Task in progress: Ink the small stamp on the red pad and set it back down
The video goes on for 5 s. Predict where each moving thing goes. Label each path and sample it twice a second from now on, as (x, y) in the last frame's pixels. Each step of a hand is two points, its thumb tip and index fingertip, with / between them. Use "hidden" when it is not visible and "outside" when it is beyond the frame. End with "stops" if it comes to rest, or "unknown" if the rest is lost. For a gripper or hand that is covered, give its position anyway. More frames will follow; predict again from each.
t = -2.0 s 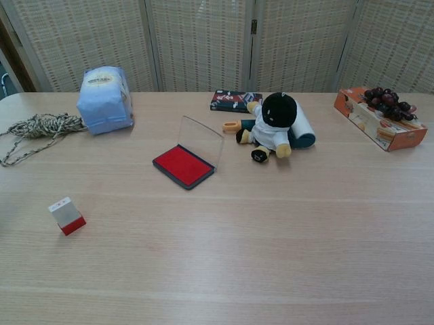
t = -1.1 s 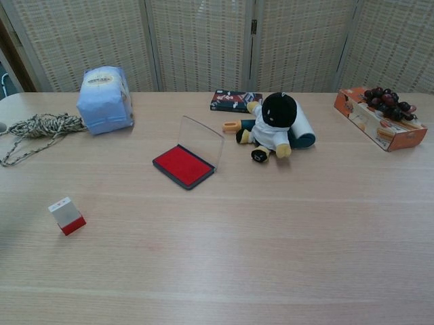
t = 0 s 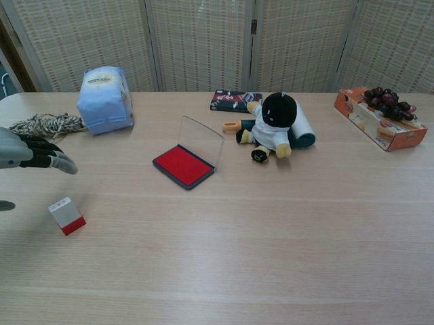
small white and red stamp: (68, 216) (68, 216) (68, 216) (68, 216) (67, 216) (65, 215) (62, 204) (64, 188) (84, 174) (91, 162) (94, 141)
five-fingered robot hand: (14, 206)/(76, 171) (26, 216)/(80, 190) (35, 218)/(81, 197) (42, 220)/(84, 202) (49, 219)/(80, 206) (51, 218)/(75, 207) (47, 207)/(71, 196) (50, 190)/(72, 179) (72, 174)/(92, 165) (81, 162)/(99, 153) (86, 142)/(98, 133)

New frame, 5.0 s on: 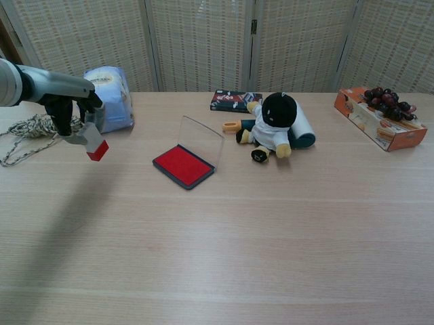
small white and red stamp: (94, 141) (107, 134) (129, 139) (153, 140) (168, 142) (174, 147) (174, 151) (172, 153) (167, 156) (170, 157) (163, 146)
five-fingered robot hand: (86, 142)/(98, 133) (102, 134)/(112, 125) (127, 140)/(136, 130) (151, 140)/(158, 130) (167, 142)/(173, 133) (172, 146)/(178, 137) (173, 150)/(179, 141) (171, 153)/(177, 143) (165, 156)/(171, 146) (169, 159)/(175, 149) (162, 149)/(169, 139)

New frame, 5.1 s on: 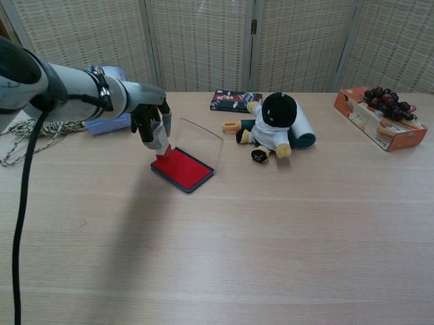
small white and red stamp: (161, 143) (105, 140) (79, 152) (74, 165) (74, 173) (74, 180) (76, 183) (81, 185) stops
five-fingered robot hand: (160, 146)/(167, 136) (101, 143)/(110, 131) (74, 156)/(83, 143) (70, 169)/(78, 156) (69, 178)/(78, 164) (70, 185)/(78, 171) (73, 186)/(75, 176) (78, 182)/(72, 175) (66, 157)/(61, 140) (5, 105)/(0, 81) outside

